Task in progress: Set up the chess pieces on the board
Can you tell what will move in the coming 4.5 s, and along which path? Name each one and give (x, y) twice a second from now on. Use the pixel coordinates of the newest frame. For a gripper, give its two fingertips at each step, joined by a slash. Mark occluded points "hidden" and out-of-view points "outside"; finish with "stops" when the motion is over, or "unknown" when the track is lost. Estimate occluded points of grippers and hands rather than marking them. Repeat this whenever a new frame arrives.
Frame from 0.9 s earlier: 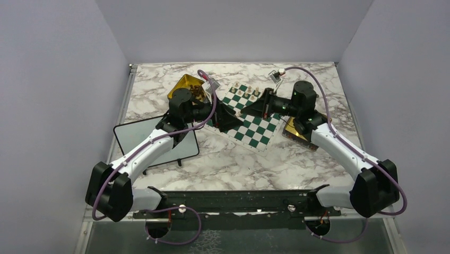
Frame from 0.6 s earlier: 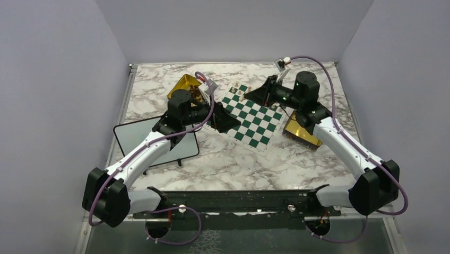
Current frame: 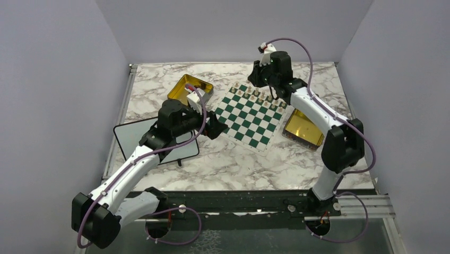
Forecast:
robot's left gripper: (213, 114)/(228, 125) (206, 112)/(222, 124) (205, 111)/(222, 123) (205, 111)/(222, 123) (205, 111)/(222, 123) (205, 111)/(222, 123) (205, 111)/(222, 123) (205, 111)/(221, 123) (204, 112)/(221, 122) (205, 111)/(222, 117)
robot's right gripper: (249, 78)/(251, 78) (244, 81)/(247, 80) (243, 84)/(245, 83) (241, 81)/(244, 80) (242, 86)/(244, 85) (241, 86)/(244, 85) (240, 89)/(246, 86) (239, 84)/(247, 81) (244, 79)/(257, 75) (253, 98)/(272, 94)

